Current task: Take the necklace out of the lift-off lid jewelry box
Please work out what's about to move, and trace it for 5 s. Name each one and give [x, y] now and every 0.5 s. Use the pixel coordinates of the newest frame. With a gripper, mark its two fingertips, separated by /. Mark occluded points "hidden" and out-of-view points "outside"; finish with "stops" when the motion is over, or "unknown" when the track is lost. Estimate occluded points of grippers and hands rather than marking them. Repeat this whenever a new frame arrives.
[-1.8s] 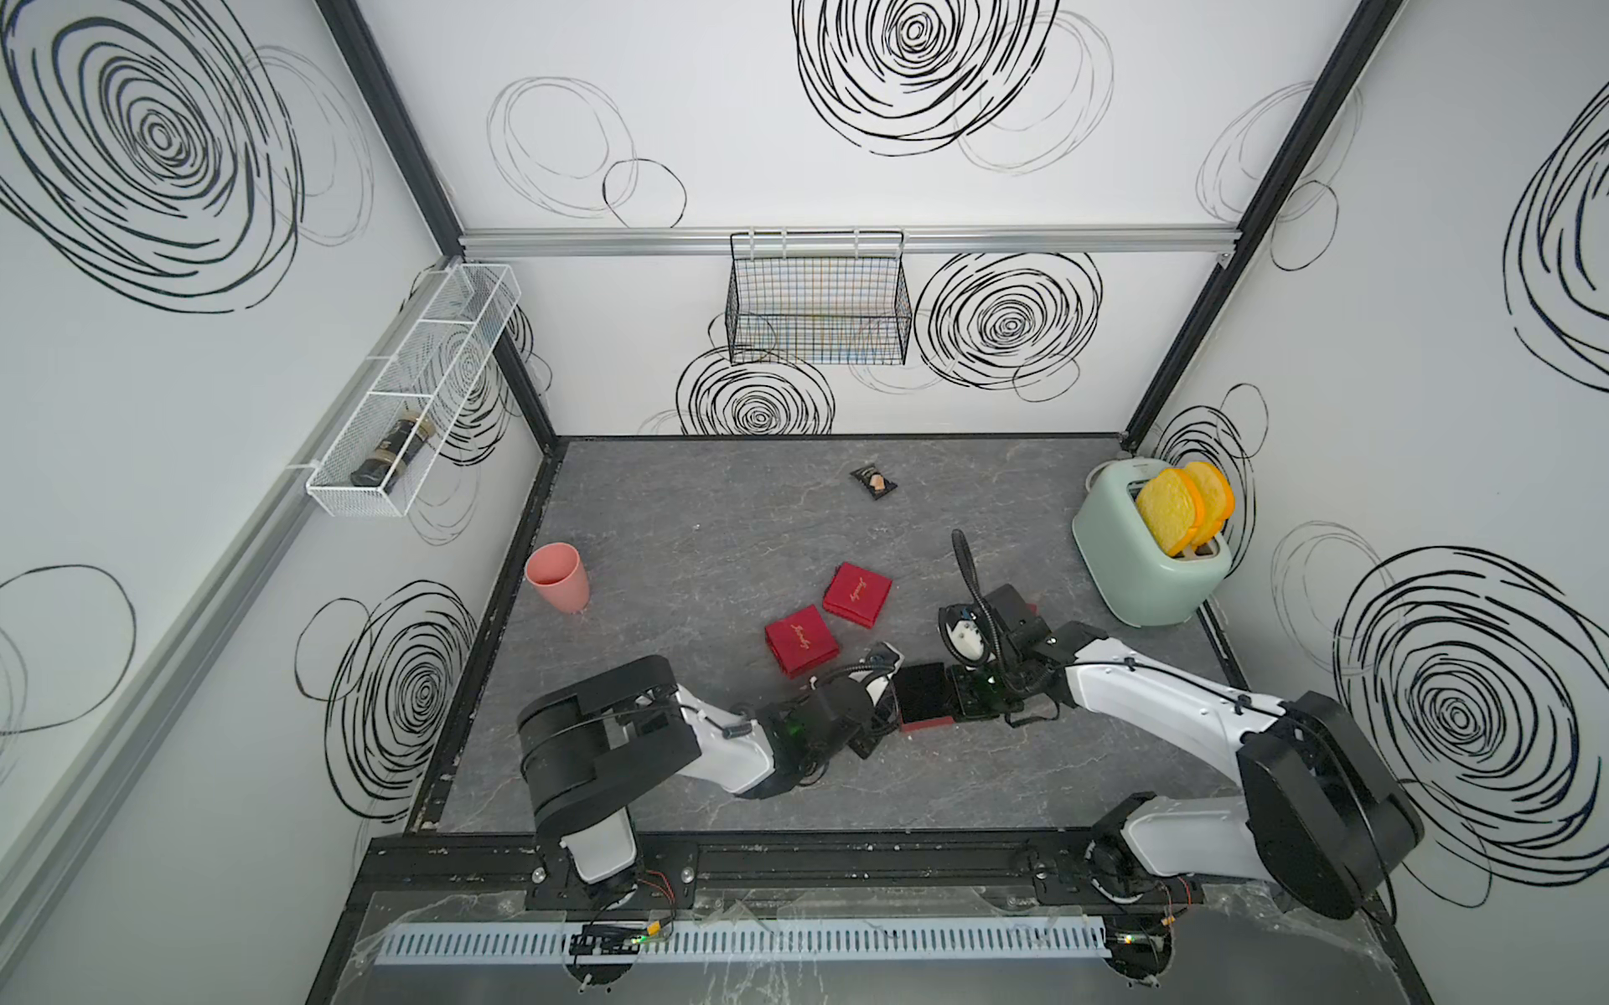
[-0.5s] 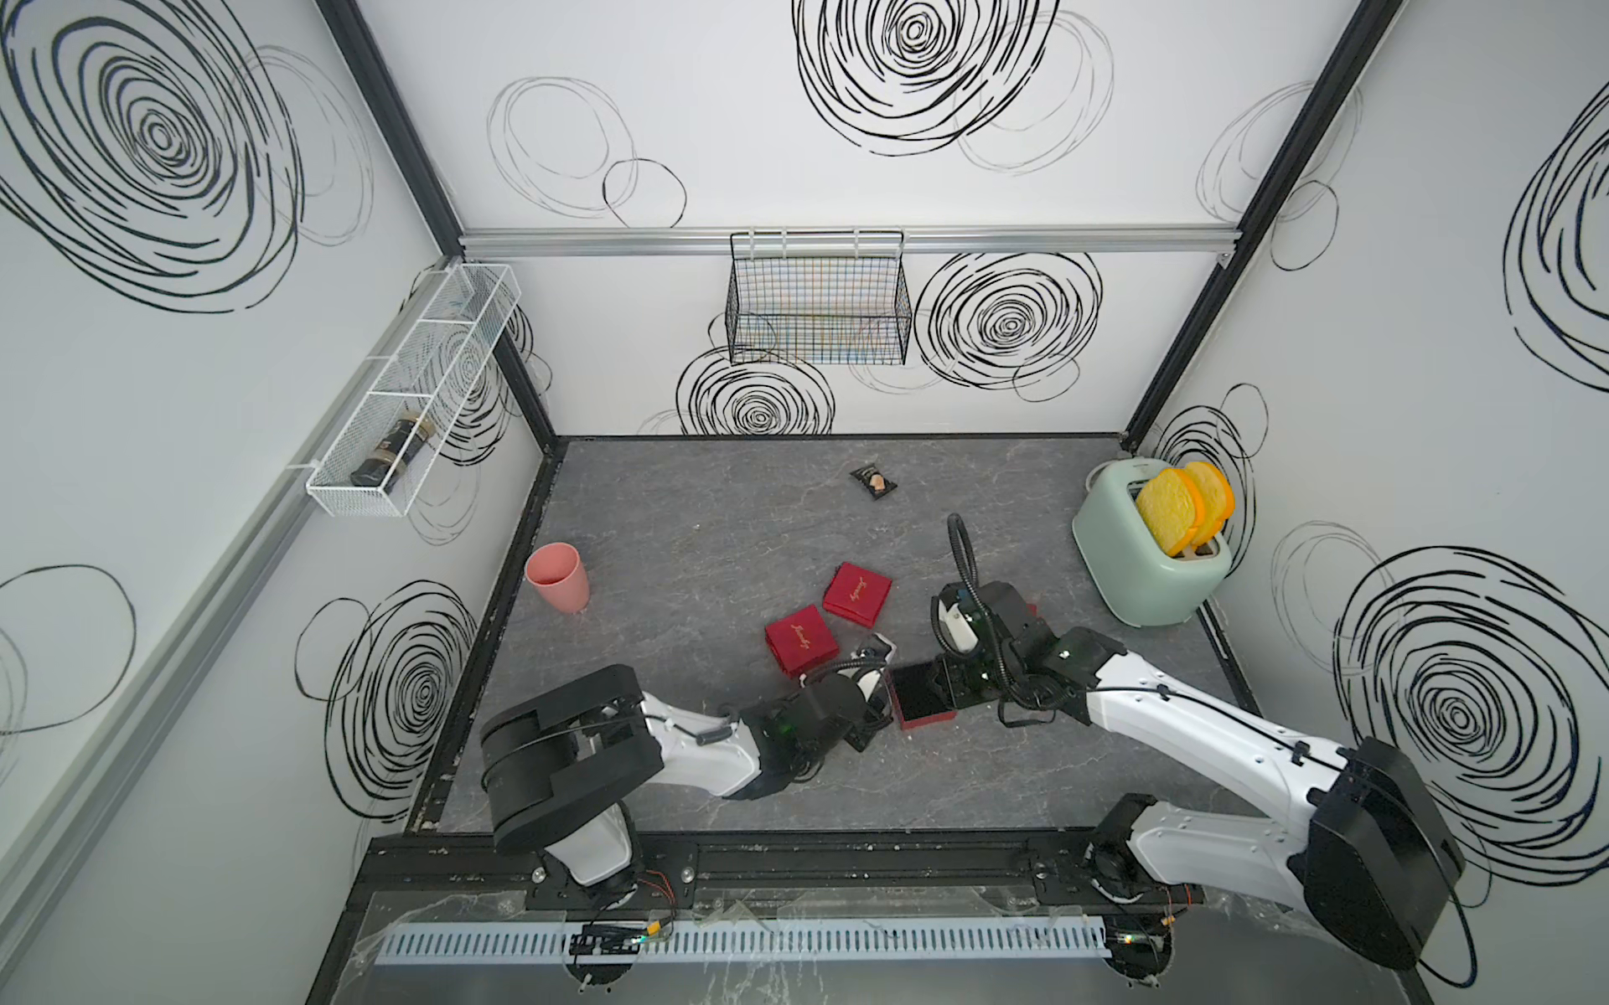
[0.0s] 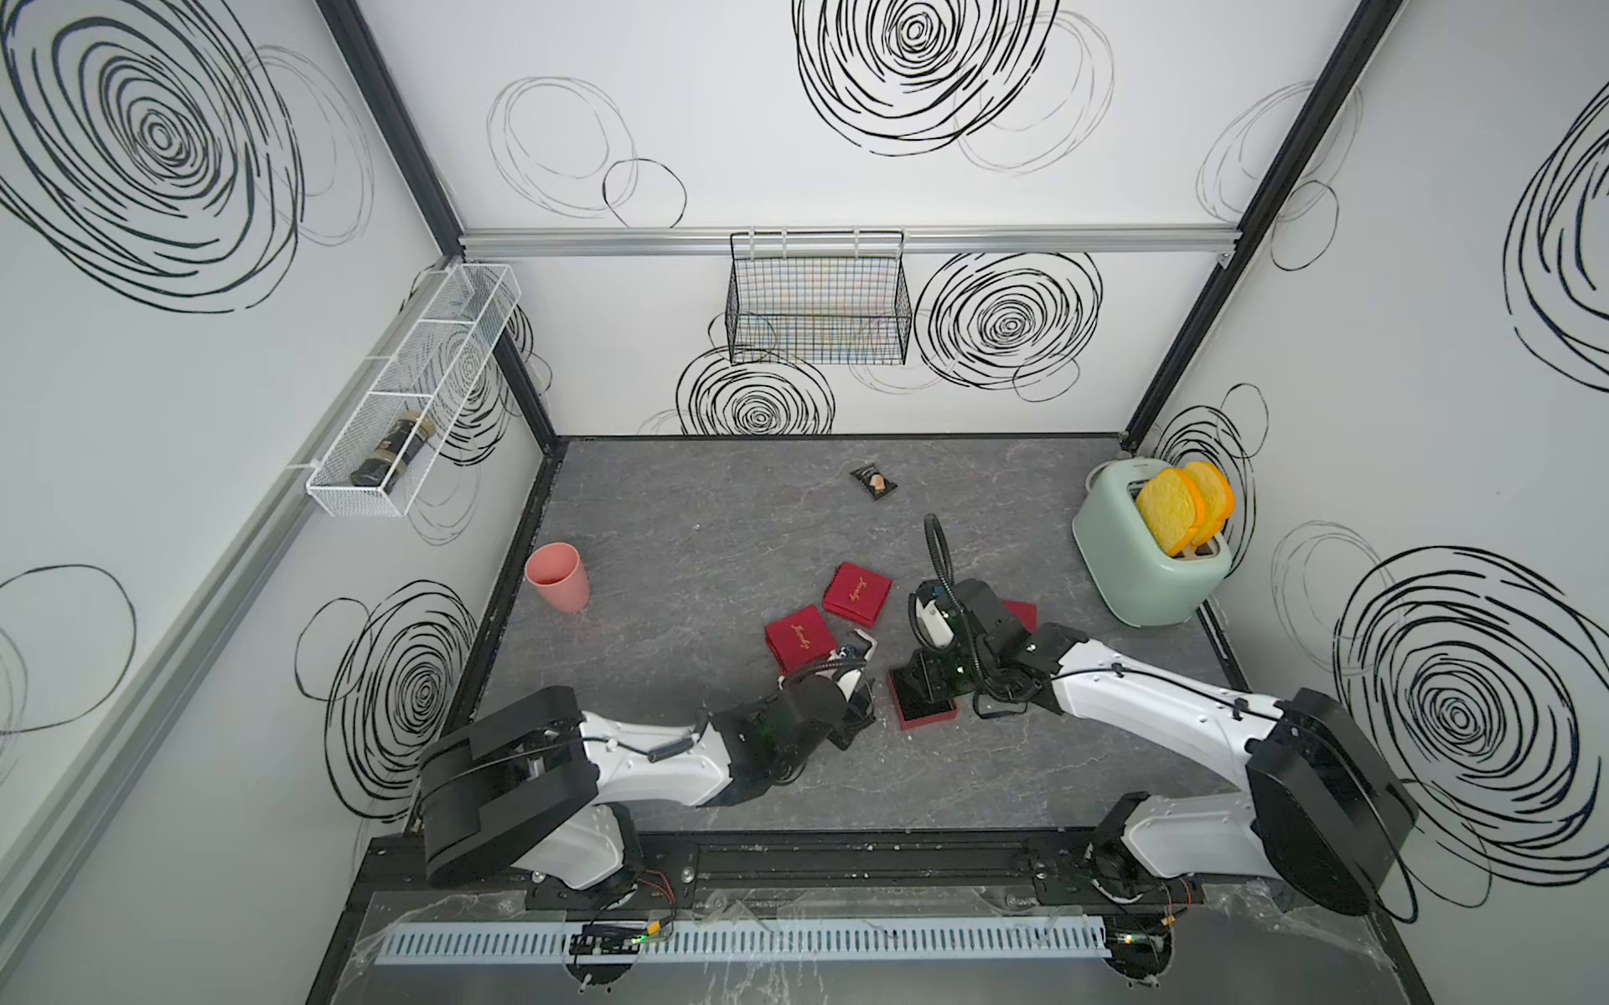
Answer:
left gripper: [865, 678]/[875, 716] [847, 668]/[857, 688] [840, 666]/[853, 681] [834, 663]/[849, 675] [829, 662]/[844, 673] [821, 664]/[838, 674] [816, 670]/[836, 682] [814, 674]/[838, 687] [814, 675]/[839, 688] stops
right gripper: [913, 666]/[923, 701] [908, 671]/[918, 706] [906, 669]/[916, 705] [907, 668]/[917, 703] [911, 668]/[921, 703] [915, 660]/[925, 693] [949, 631]/[954, 664] [972, 614]/[975, 647] [980, 606]/[982, 641] stops

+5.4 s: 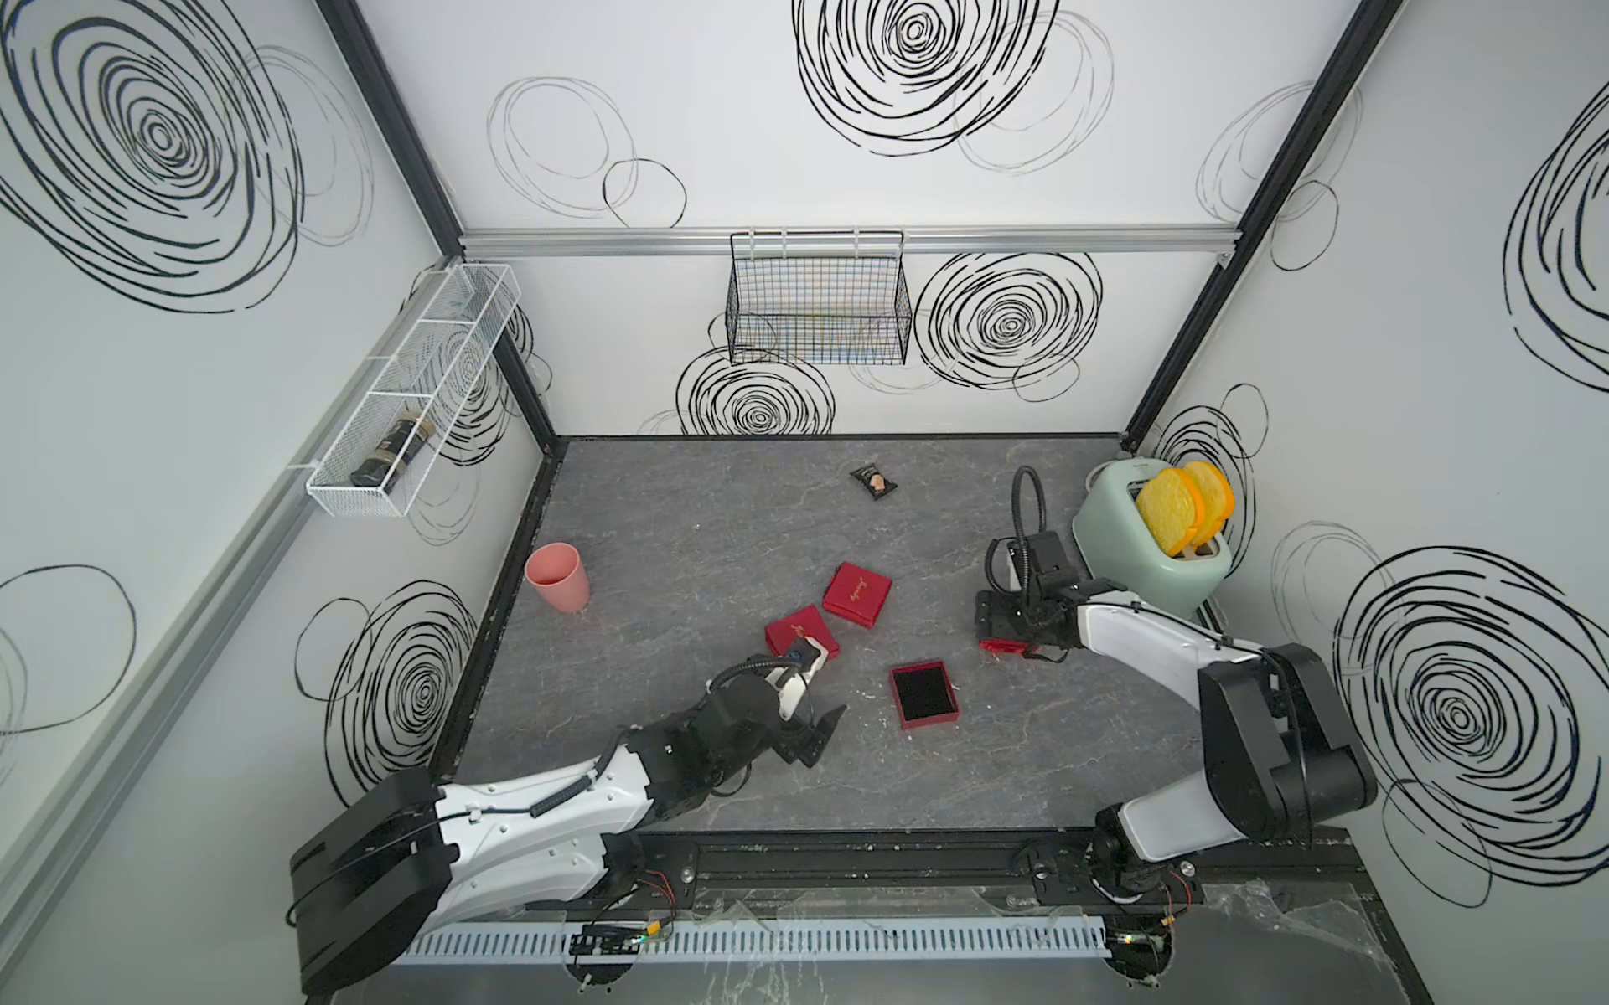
red jewelry box lid: [1008, 626] [948, 643] [948, 686] [945, 683] [942, 684] [937, 686] stops
left gripper: [822, 688]/[845, 706] [850, 703]/[870, 731] [877, 693]/[890, 726] [890, 685]/[901, 719] stops
right gripper: [981, 600]/[983, 636] [935, 626]/[940, 661] [935, 663]/[940, 698] [925, 665]/[937, 698] [925, 664]/[935, 697] [922, 666]/[932, 701] [918, 669]/[927, 704] [915, 671]/[923, 706] [924, 675]/[931, 712] stops

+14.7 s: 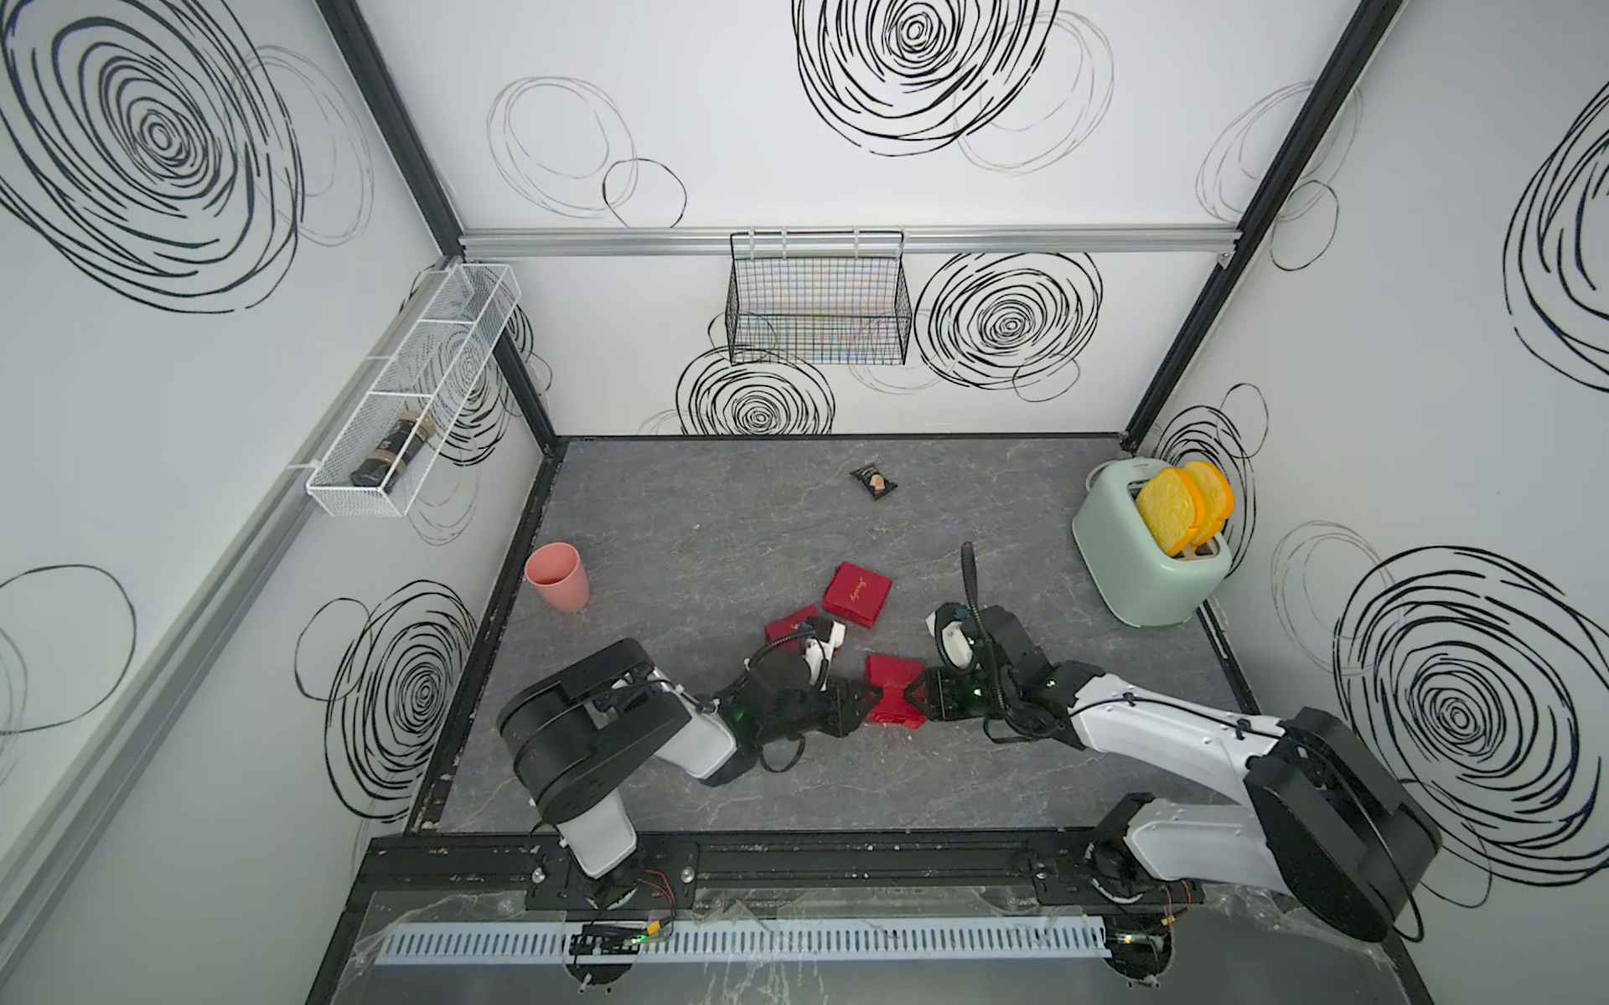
red jewelry box base: [895, 693] [888, 692] [887, 691] [888, 691] [888, 691] [888, 691] [890, 688] [946, 640] [1003, 598] [1024, 583] [1023, 583]
red jewelry box lid: [895, 688] [886, 687] [884, 686] [885, 688] [885, 688] [885, 688] [890, 683] [946, 635] [1003, 593] [1024, 579] [1023, 580]
left gripper: [867, 681]/[882, 693] [864, 686]/[881, 701] [866, 696]/[884, 711] [822, 683]/[843, 688] [789, 681]/[812, 681] stops
right gripper: [905, 688]/[925, 716] [898, 683]/[916, 712] [897, 673]/[914, 705] [891, 673]/[908, 707] [870, 683]/[888, 724] [857, 691]/[877, 729] [860, 688]/[880, 726] [914, 633]/[927, 669] [970, 579]/[976, 613] [964, 555]/[972, 587] [902, 575]/[921, 608]

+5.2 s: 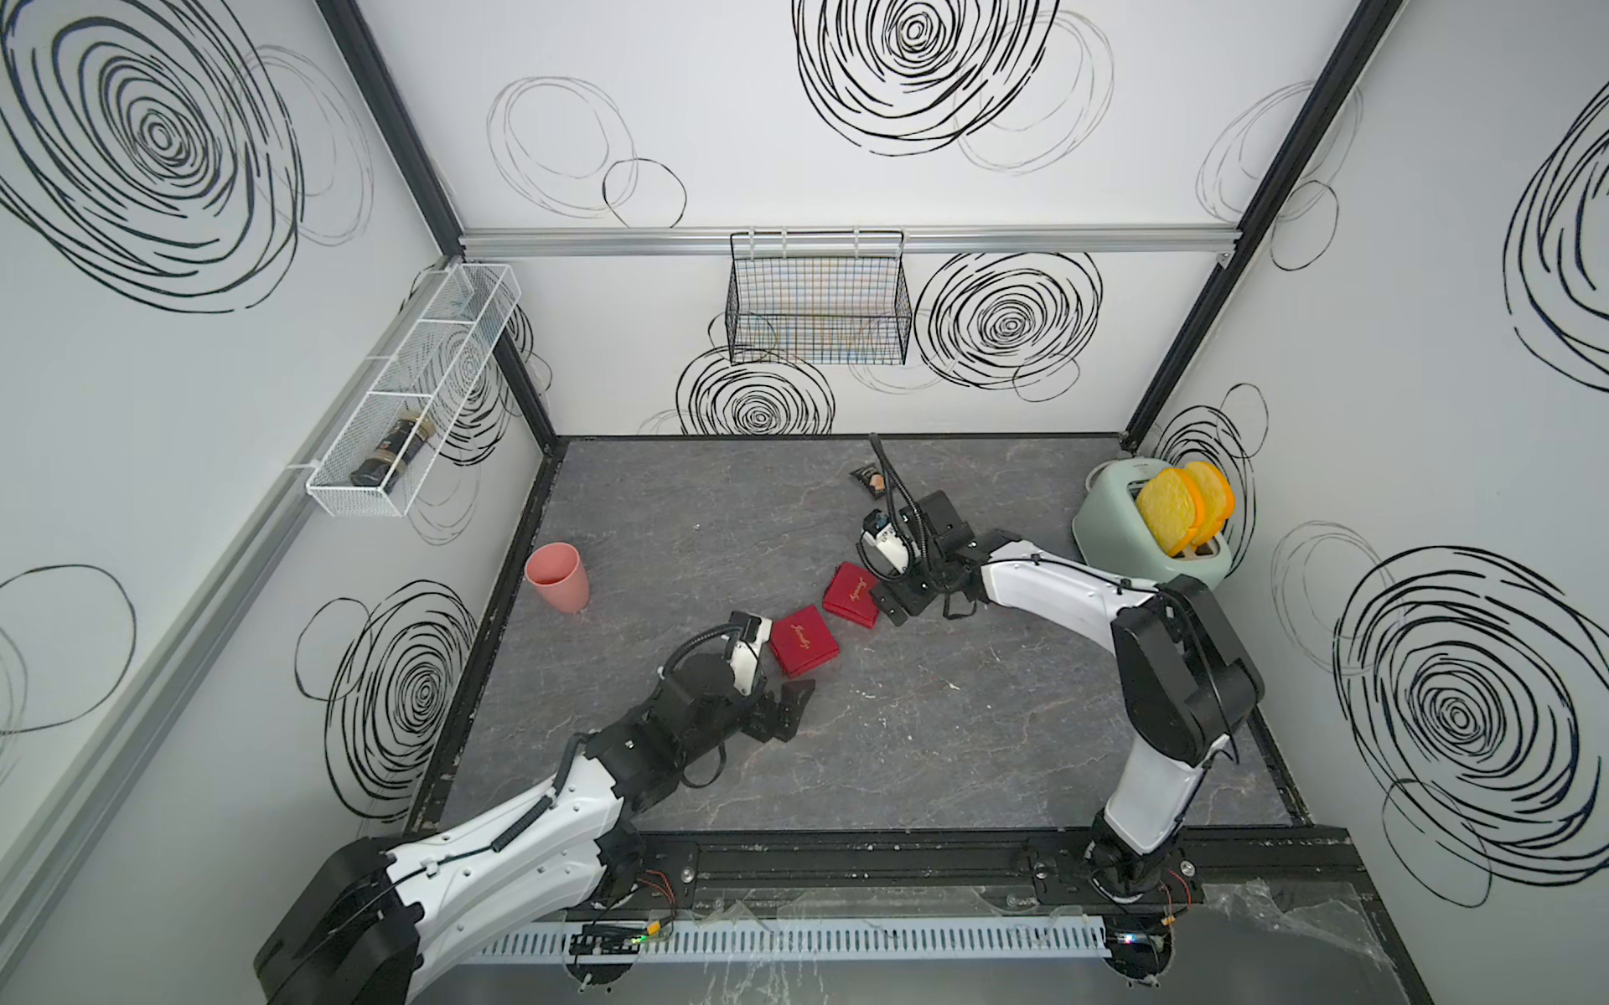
red jewelry box base: [857, 595] [857, 595] [856, 596] [852, 600] [854, 600] [865, 599] [855, 617] [844, 635] [845, 636] [845, 635] [835, 643]
red jewelry box lid: [857, 593] [857, 593] [856, 594] [852, 597] [854, 598] [866, 596] [857, 613] [849, 630] [852, 628] [869, 616] [918, 583]
left gripper: [792, 683]/[814, 683] [792, 683]/[816, 683] [792, 684]/[816, 684] [792, 686]/[814, 686] [793, 686]/[816, 686] [796, 680]/[822, 684] [803, 652]/[835, 672] [811, 624]/[847, 661] stops
right gripper: [872, 590]/[898, 623] [857, 595]/[887, 623] [847, 602]/[881, 626] [843, 611]/[878, 632] [845, 609]/[877, 628] [859, 596]/[883, 620] [854, 600]/[871, 632] [848, 605]/[860, 643] [852, 600]/[864, 641] [866, 593]/[880, 632] [902, 583]/[923, 616]

